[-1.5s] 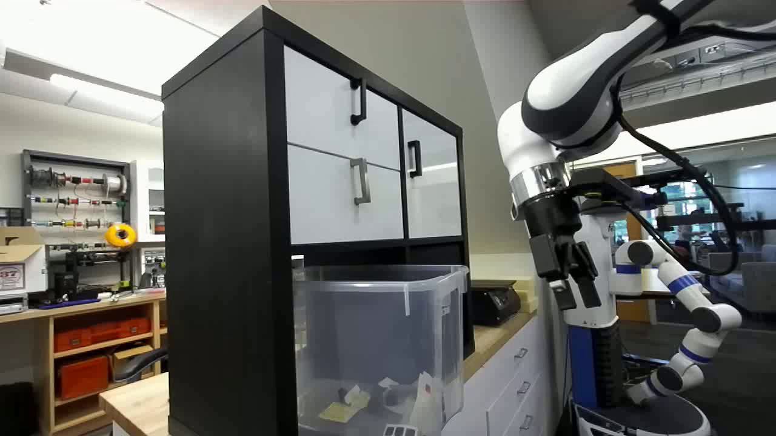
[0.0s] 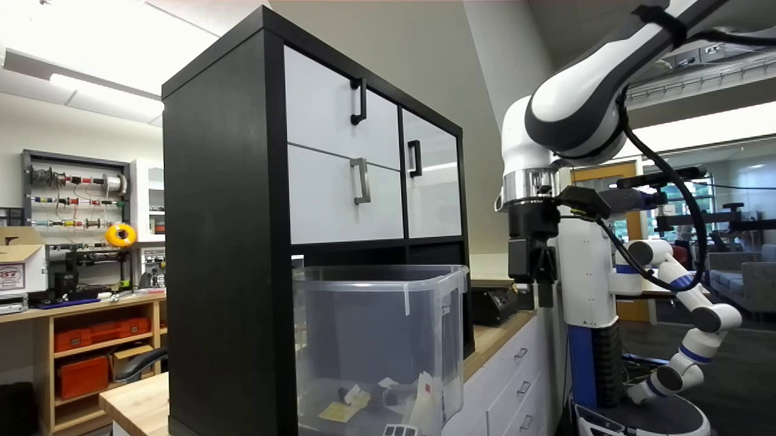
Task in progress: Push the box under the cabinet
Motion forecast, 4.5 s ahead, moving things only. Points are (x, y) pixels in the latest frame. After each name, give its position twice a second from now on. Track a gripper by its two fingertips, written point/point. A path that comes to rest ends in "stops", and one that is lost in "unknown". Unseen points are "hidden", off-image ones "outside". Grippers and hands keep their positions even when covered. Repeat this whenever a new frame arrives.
clear plastic box: (376, 352) (376, 352) (376, 352) (372, 352) (359, 352) (339, 351) (323, 350) (312, 349) stops
robot gripper: (526, 310)/(547, 306) (496, 319)/(506, 316) (468, 329)/(474, 327) (446, 335)/(452, 333) (425, 337)/(432, 334) (402, 338)/(409, 335) (383, 339)/(390, 335) (369, 340)/(378, 335) (409, 348)/(416, 344) (462, 346)/(467, 342)

